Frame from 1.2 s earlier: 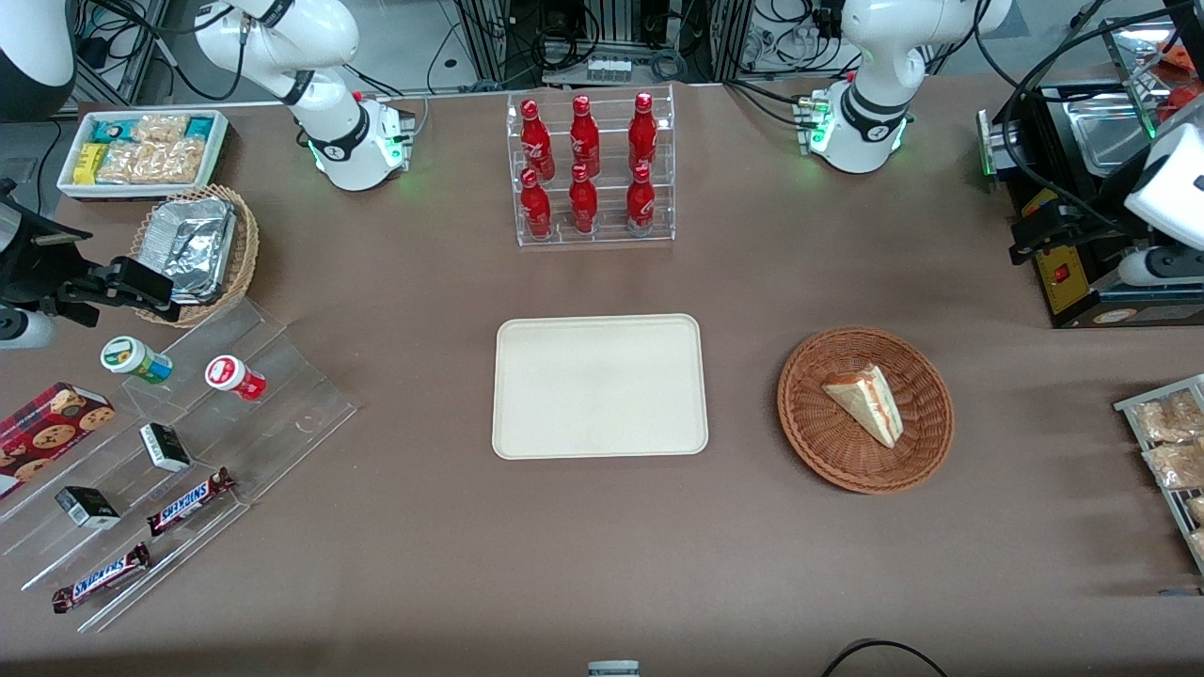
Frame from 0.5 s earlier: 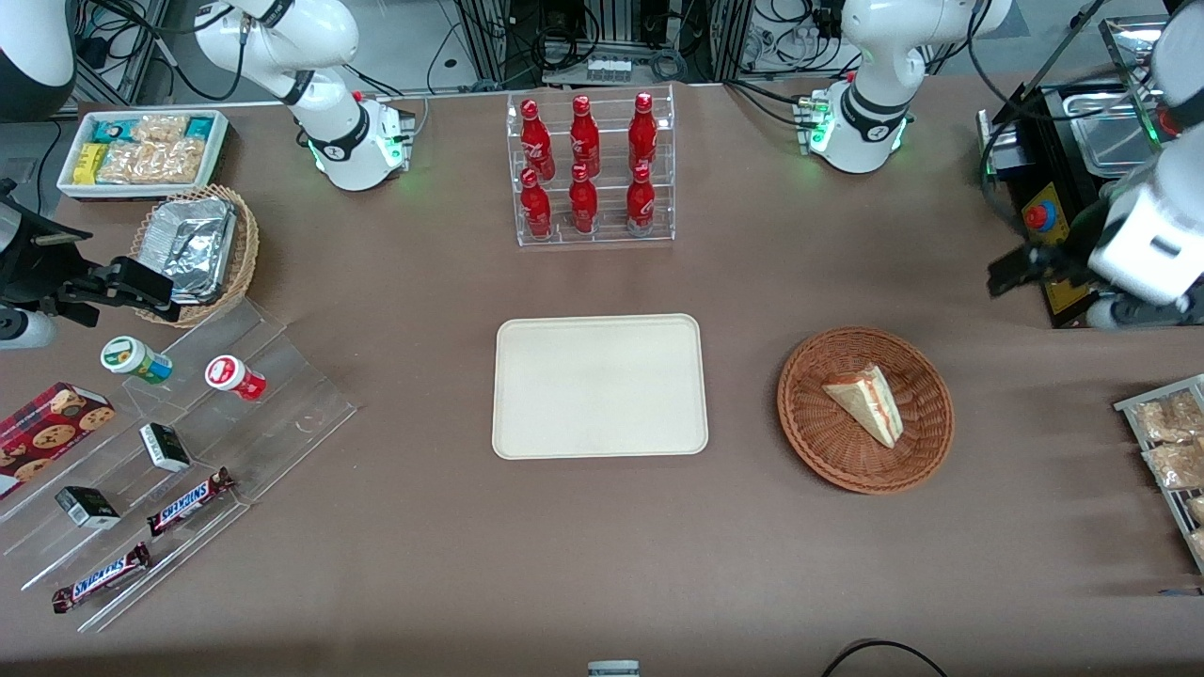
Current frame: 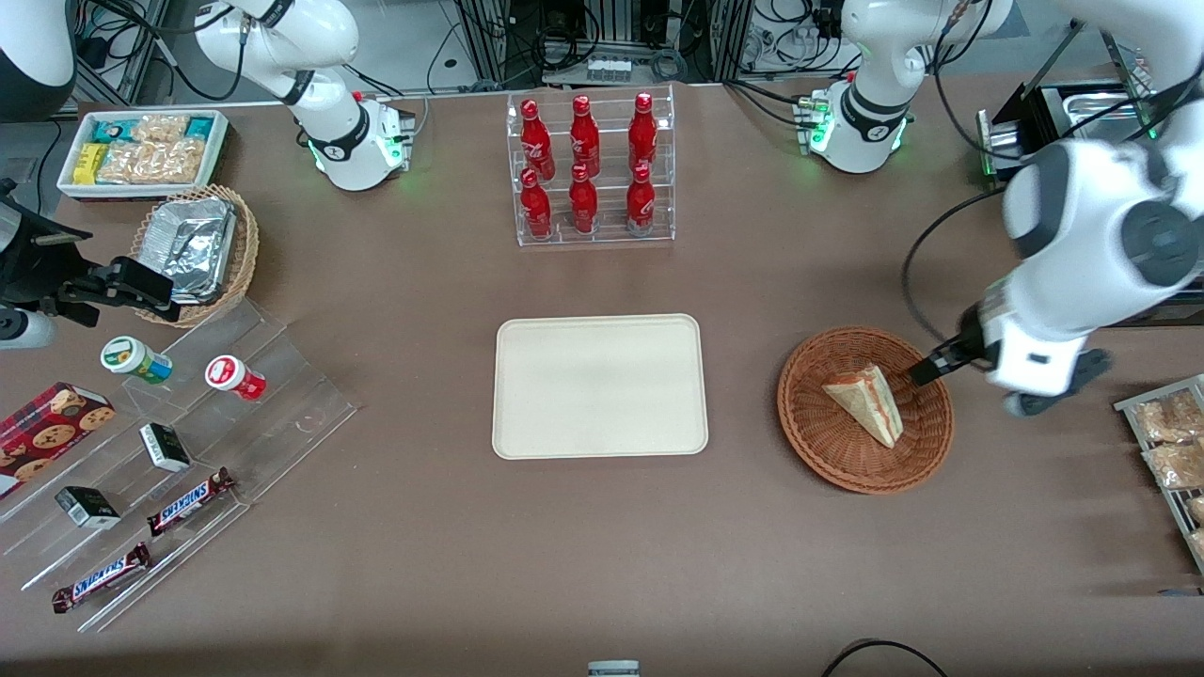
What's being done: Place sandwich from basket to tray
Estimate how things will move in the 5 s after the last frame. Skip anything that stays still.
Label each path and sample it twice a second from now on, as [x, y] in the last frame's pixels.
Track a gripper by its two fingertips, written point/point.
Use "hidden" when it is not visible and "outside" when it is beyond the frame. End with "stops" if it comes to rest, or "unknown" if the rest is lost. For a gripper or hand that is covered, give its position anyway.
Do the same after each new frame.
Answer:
triangular sandwich: [867, 402] [867, 402] [867, 402] [868, 405] [874, 403] [824, 388] [691, 384] [605, 386] [599, 387] stops
gripper: [913, 378]/[961, 346] [865, 392]/[905, 357] [853, 390]/[891, 357] [854, 391]/[876, 369] [867, 390]/[874, 382] [830, 350]/[839, 346] [671, 349]/[680, 348] [591, 352]/[599, 352] [593, 360]/[600, 359] [578, 369]/[606, 365] [631, 361]/[693, 343]

